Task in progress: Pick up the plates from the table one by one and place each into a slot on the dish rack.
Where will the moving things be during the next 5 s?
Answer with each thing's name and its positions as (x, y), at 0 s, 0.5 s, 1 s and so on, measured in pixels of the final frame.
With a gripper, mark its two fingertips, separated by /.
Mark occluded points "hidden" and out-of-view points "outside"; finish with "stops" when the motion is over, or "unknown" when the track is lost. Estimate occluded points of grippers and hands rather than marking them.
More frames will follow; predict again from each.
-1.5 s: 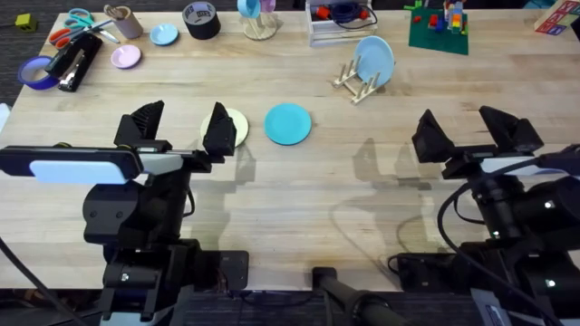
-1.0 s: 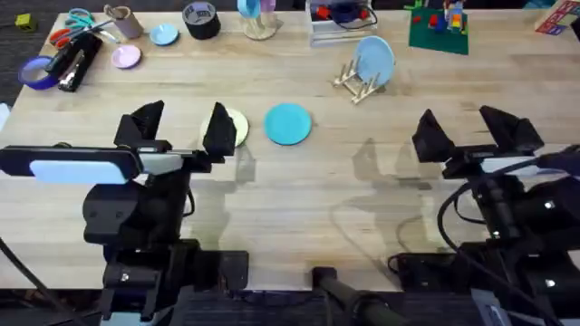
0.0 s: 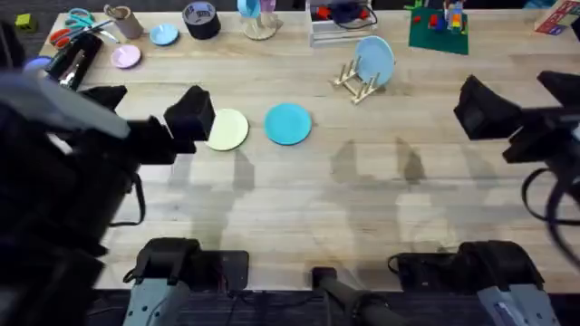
robot's left gripper: (124, 86)/(188, 85) (135, 89)/(196, 89) (155, 92)/(210, 92) (184, 92)/(184, 92) (181, 100)/(181, 100) (193, 103)/(193, 103) (207, 118)/(207, 118) (210, 123)/(210, 123) stops
robot's right gripper: (475, 79)/(542, 76) (458, 76)/(518, 75) (440, 75)/(494, 75) (440, 75)/(494, 74) (440, 75)/(494, 74) (440, 75)/(494, 74) (440, 75)/(494, 74) (440, 75)/(494, 74) (440, 75)/(494, 74) (429, 70)/(478, 72) (355, 53)/(396, 59)

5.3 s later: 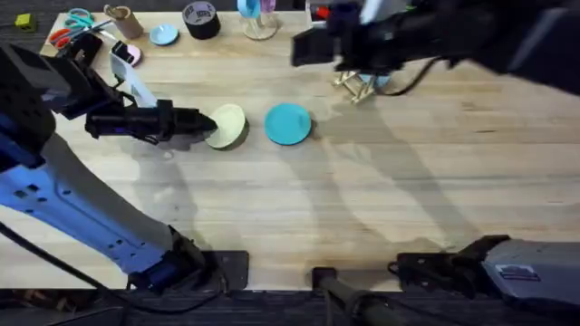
cream plate: (224, 126) (224, 126) (224, 126) (224, 126) (224, 126) (222, 125) (225, 122) (251, 106) (297, 81) (347, 58) (378, 45)
robot's left gripper: (213, 123)/(213, 123) (213, 123)/(213, 123) (213, 123)/(213, 123) (213, 123)/(213, 123) (213, 123)/(213, 123) (212, 122)/(212, 122) (211, 122)/(211, 122) (195, 99)/(195, 99) (205, 78)/(205, 78) (235, 73)/(235, 73) (275, 72)/(275, 72)
robot's right gripper: (298, 61)/(337, 66) (243, 85)/(281, 90) (225, 99)/(261, 109) (215, 116)/(251, 124) (213, 113)/(244, 120) (233, 115)/(234, 115) (233, 115)/(233, 115) (262, 87)/(262, 87) (301, 73)/(301, 73) (357, 42)/(357, 42) (390, 22)/(390, 22)

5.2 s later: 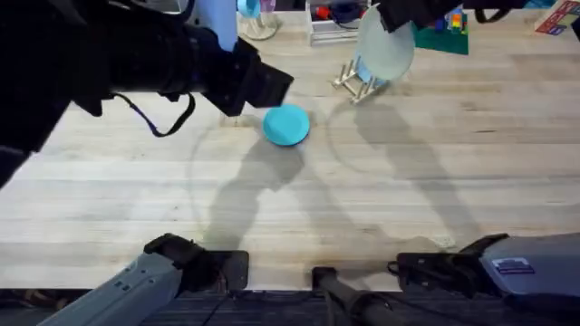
cream plate: (385, 42) (395, 38) (409, 18) (408, 15) (398, 20) (394, 25) (389, 30) (382, 40) (375, 43) (373, 48) (372, 52)
robot's left gripper: (269, 67)/(283, 77) (252, 53)/(299, 84) stops
robot's right gripper: (392, 21)/(392, 21) (400, 18)/(400, 18) outside outside outside outside (398, 6)/(398, 6) (384, 24)/(384, 24) (377, 29)/(377, 29) (374, 35)/(374, 35) (374, 38)/(374, 38)

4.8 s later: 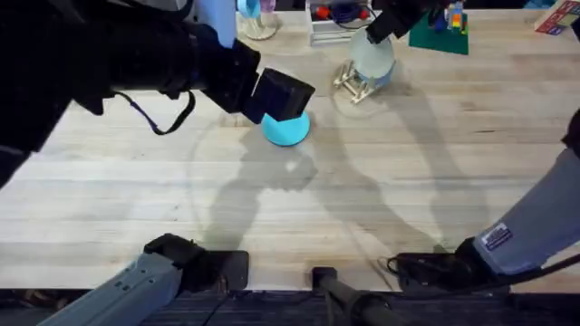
cream plate: (372, 52) (372, 52) (368, 67) stops
robot's left gripper: (252, 53)/(299, 84) (252, 53)/(299, 84) (252, 53)/(299, 84) (252, 53)/(299, 84) (252, 53)/(299, 84) (251, 56)/(298, 87) (250, 64)/(296, 95) (249, 65)/(296, 95) (238, 76)/(254, 81) (256, 82)/(256, 82) (268, 93)/(268, 93)
robot's right gripper: (373, 37)/(373, 37) (373, 38)/(374, 37) (371, 39)/(375, 36) (370, 43)/(378, 36) (383, 41)/(418, 11) (408, 35)/(454, 3) (396, 71)/(439, 50) (391, 100)/(432, 84) stops

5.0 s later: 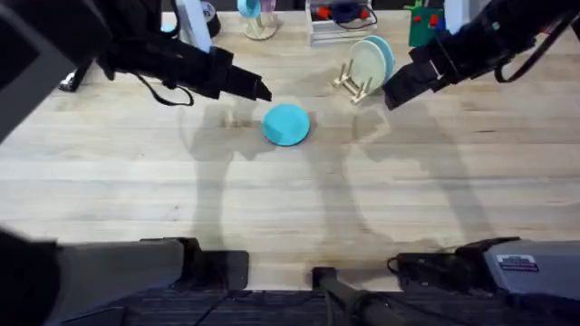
robot's left gripper: (268, 93)/(268, 93) (264, 104)/(265, 104) (269, 112)/(269, 112) (270, 119)/(270, 119) stops
robot's right gripper: (393, 104)/(433, 88) (393, 104)/(433, 88) (393, 104)/(433, 88) (393, 104)/(433, 88) (393, 104)/(433, 88) (393, 104)/(433, 88) (392, 104)/(434, 88) (379, 99)/(420, 95) (334, 103)/(373, 107) (300, 115)/(337, 124) (284, 117)/(317, 130)

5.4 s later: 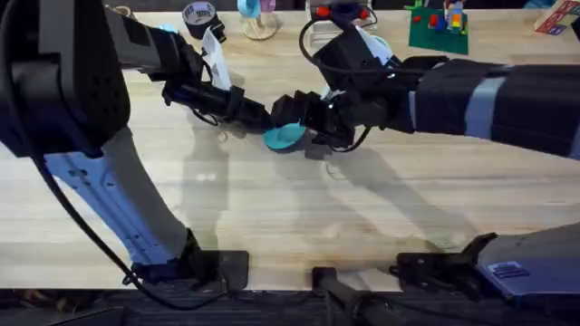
teal plate: (285, 129) (284, 128) (281, 125) (292, 123) (327, 110) (376, 79) (409, 54) (419, 36) (429, 5) (424, 11) (416, 14)
robot's left gripper: (272, 121)/(272, 121) (272, 121)/(272, 121) (271, 120)/(271, 120) (269, 122)/(269, 122) (261, 105)/(261, 105) (268, 99)/(268, 99) (276, 88)/(276, 88) (256, 74)/(296, 102) stops
robot's right gripper: (282, 125)/(314, 139) (288, 127)/(302, 133) (292, 125)/(292, 125) (300, 125)/(301, 125) (332, 107)/(332, 107) (388, 78)/(388, 78) (424, 47)/(424, 47) (427, 47)/(427, 47) outside (433, 4)/(433, 4) (426, 9)/(426, 9)

